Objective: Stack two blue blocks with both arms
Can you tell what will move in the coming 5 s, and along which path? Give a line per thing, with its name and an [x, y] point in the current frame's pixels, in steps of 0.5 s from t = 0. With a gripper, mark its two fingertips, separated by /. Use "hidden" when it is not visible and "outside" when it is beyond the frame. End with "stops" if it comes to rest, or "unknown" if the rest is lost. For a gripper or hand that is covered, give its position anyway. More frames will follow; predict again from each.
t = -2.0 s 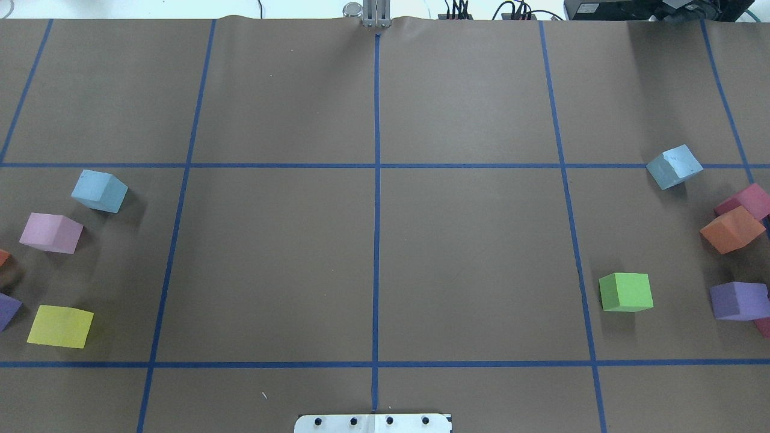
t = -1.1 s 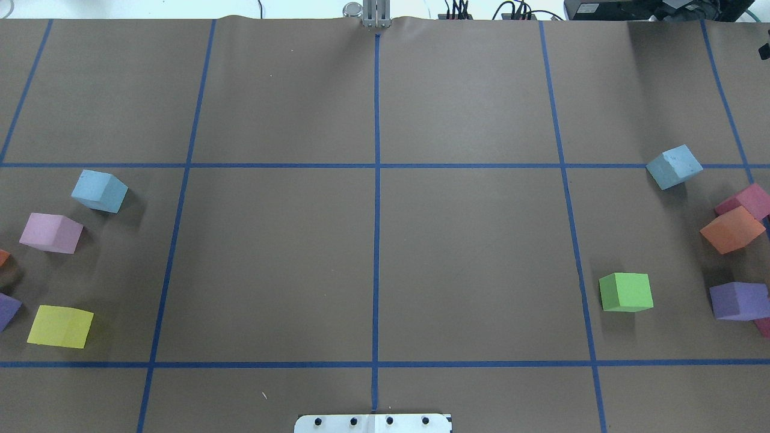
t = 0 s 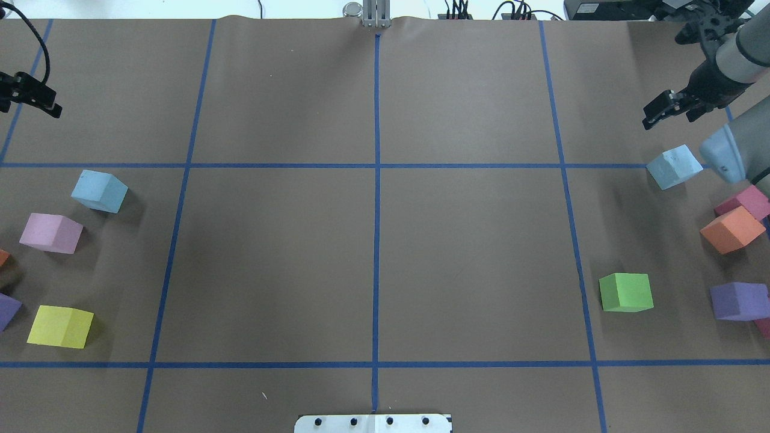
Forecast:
light blue block: [674, 167] [674, 167] [674, 167] [674, 167] [674, 167] [674, 167] [673, 168] [649, 155] [609, 147] [571, 157] [537, 167]
robot's left gripper: [10, 109]/[57, 114] [33, 129]/[77, 136] [59, 155]/[102, 161] [63, 160]/[107, 166] [63, 161]/[106, 166] [63, 161]/[106, 166] [63, 161]/[106, 167] [64, 163]/[107, 168] [71, 172]/[114, 178] [81, 186]/[123, 192] [95, 193]/[122, 198]
robot's right gripper: [648, 126]/[688, 118] [660, 146]/[696, 130] [678, 157]/[712, 137] [661, 158]/[695, 139] [659, 169]/[693, 150] [662, 174]/[695, 156] [658, 173]/[679, 162] [633, 160]/[654, 151] [588, 146]/[612, 139] [548, 160]/[573, 155] [521, 167]/[547, 163]

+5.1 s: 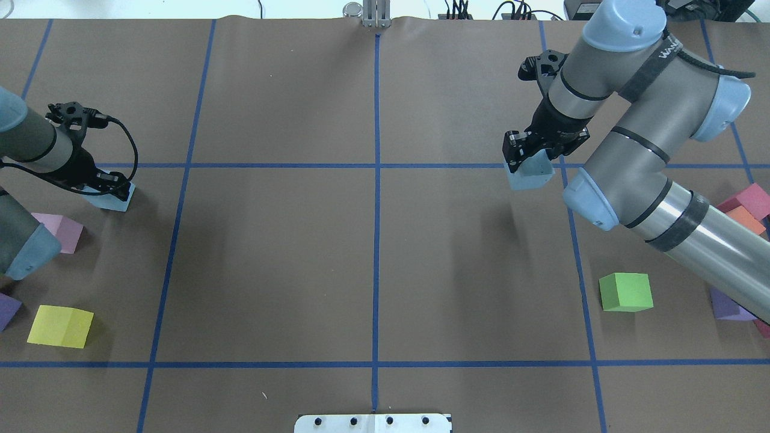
light blue block: [529, 170] [480, 187] [431, 207] [380, 223] [373, 225] stops
light blue block: [108, 192] [142, 172] [171, 153] [201, 151] [211, 157] [238, 169] [285, 182] [347, 198] [363, 204] [367, 211] [369, 212]
robot's left gripper: [100, 192]/[126, 197] [135, 171]/[163, 175] [171, 151]/[203, 151] [192, 154]/[223, 152] [197, 157]/[229, 155] [234, 173]/[266, 170] [296, 191]/[327, 186] [332, 198]/[363, 193] [349, 207]/[379, 203] [352, 214]/[382, 211] [356, 215]/[385, 212]
robot's right gripper: [514, 169]/[540, 166] [461, 188]/[488, 186] [408, 211]/[435, 211] [370, 222]/[396, 223] [362, 225]/[390, 225] [416, 181]/[459, 179] [564, 126]/[604, 120] [659, 96]/[700, 86] [699, 86]/[740, 75] stops

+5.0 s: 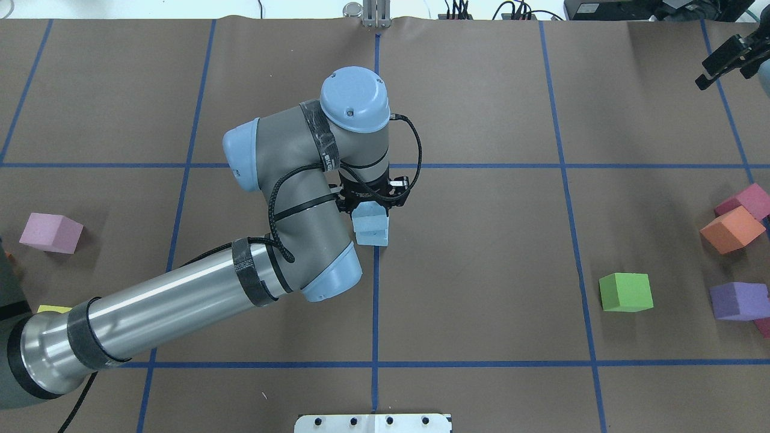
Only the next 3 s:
robot's left gripper: [356, 215]/[385, 212] [352, 205]/[391, 202] [245, 107]/[295, 105] [53, 59]/[104, 65] outside outside outside
robot's right gripper: [700, 86]/[741, 75] [699, 86]/[740, 75] [706, 85]/[748, 75] [719, 78]/[762, 70] [720, 73]/[764, 65] [725, 68]/[769, 58] [727, 72]/outside

